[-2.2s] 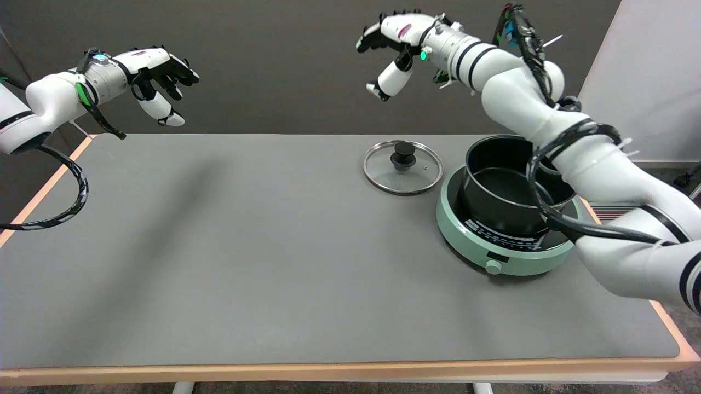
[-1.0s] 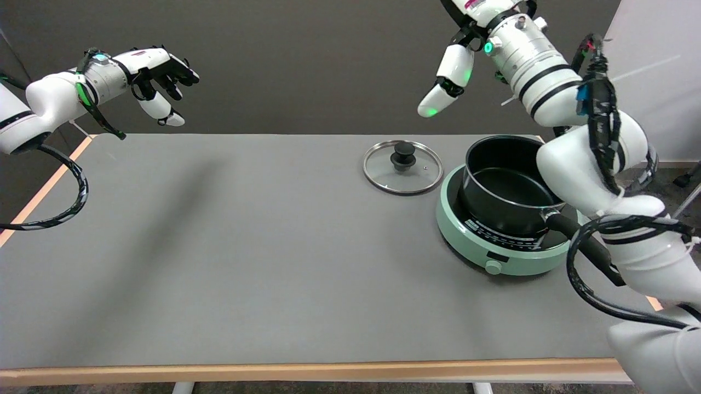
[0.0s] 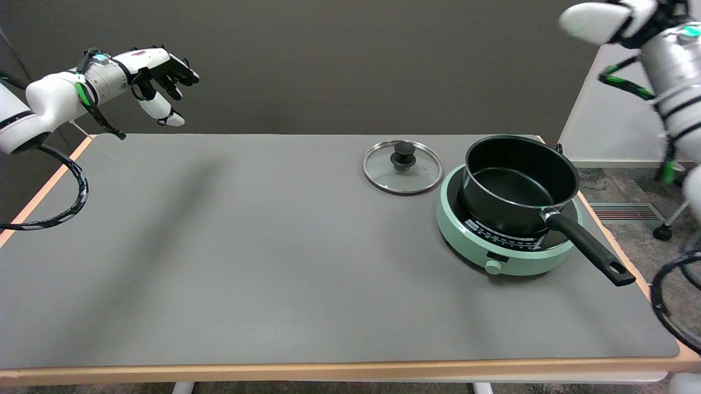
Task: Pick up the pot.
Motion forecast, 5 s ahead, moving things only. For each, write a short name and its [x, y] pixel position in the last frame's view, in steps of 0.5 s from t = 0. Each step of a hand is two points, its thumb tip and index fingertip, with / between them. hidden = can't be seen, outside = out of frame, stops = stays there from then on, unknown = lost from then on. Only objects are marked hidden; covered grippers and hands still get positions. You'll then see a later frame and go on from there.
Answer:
right robot hand: [563, 20]/[619, 0] [644, 37]/[670, 0] [678, 63]/[700, 0] [652, 96]/[700, 0] [611, 136]/[681, 10] [536, 169]/[620, 7] [480, 167]/[544, 2] [432, 165]/[468, 20] [395, 162]/[400, 44] [391, 157]/[386, 36] [413, 178]/[419, 21]

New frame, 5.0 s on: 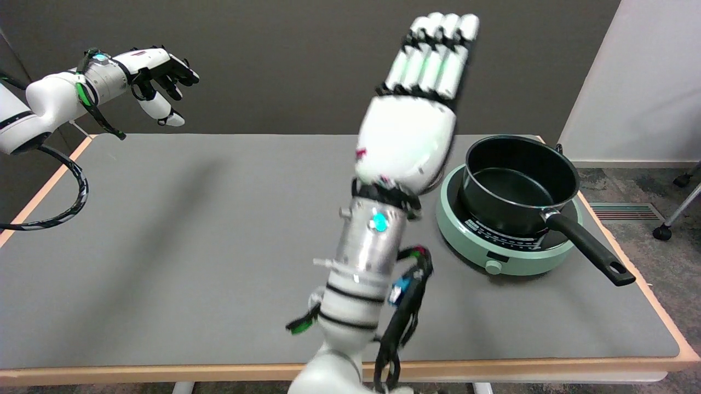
right robot hand: [413, 178]/[419, 21] [467, 203]/[492, 63] [521, 228]/[565, 106] [567, 247]/[624, 143] [580, 246]/[629, 158] [594, 245]/[633, 173] [598, 246]/[635, 185] [597, 247]/[634, 194] [598, 247]/[635, 195] [598, 247]/[632, 193] [597, 247]/[621, 193]

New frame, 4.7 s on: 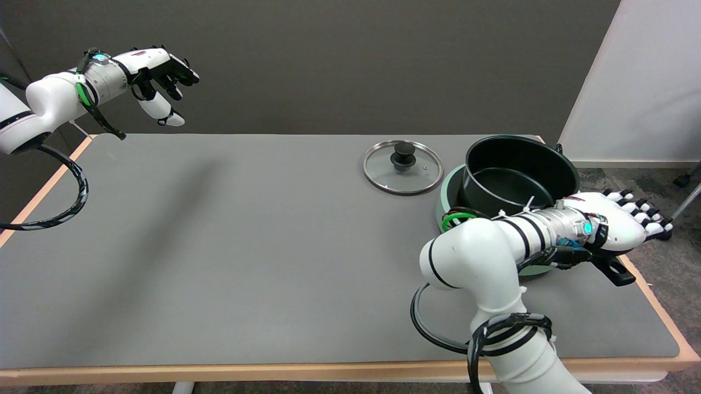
right robot hand: [598, 247]/[629, 193] [596, 247]/[616, 195] [592, 247]/[604, 205] [589, 245]/[595, 216] [585, 247]/[590, 226] [582, 249]/[587, 231] [580, 246]/[585, 229] [578, 242]/[584, 224] [578, 241]/[583, 223] [577, 239]/[583, 222] [574, 233]/[579, 215]

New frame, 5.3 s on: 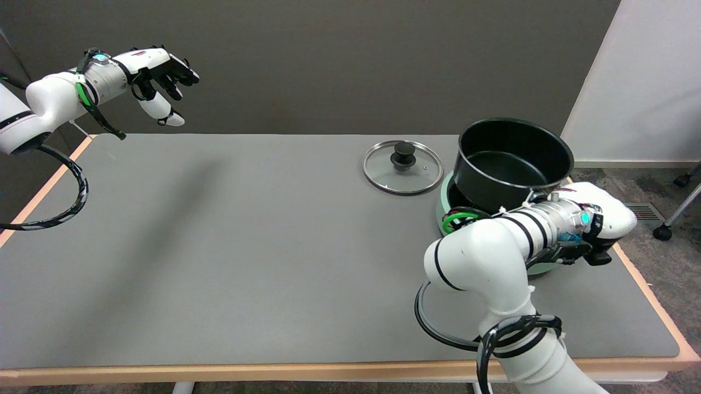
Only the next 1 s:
black saucepan with long handle: [518, 176] [487, 152] [452, 129]
right robot hand: [571, 227]/[576, 209] [539, 201]/[545, 184] [503, 176]/[509, 160]

